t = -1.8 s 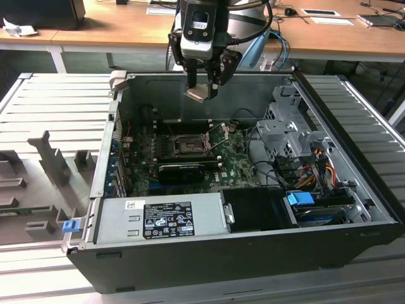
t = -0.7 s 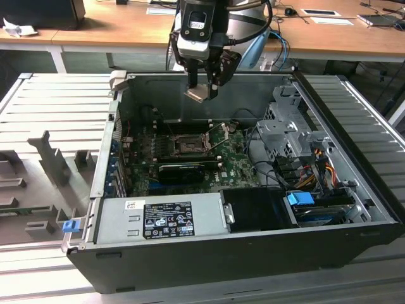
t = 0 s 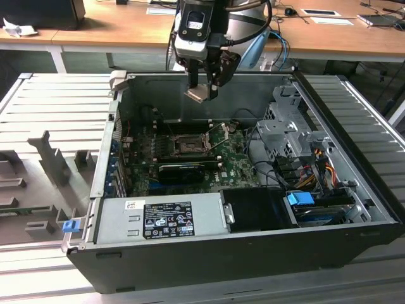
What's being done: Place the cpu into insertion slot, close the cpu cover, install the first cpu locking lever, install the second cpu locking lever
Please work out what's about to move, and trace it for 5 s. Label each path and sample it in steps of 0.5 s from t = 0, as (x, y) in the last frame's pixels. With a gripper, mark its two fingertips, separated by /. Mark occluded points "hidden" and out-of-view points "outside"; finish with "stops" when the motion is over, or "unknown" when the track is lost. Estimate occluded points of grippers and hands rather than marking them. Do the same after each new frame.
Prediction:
gripper: (213, 104)/(196, 95) (213, 105)/(196, 95) (213, 106)/(196, 96) (213, 107)/(197, 97) (213, 108)/(197, 97) (212, 109)/(197, 98) (212, 110)/(197, 100) stops

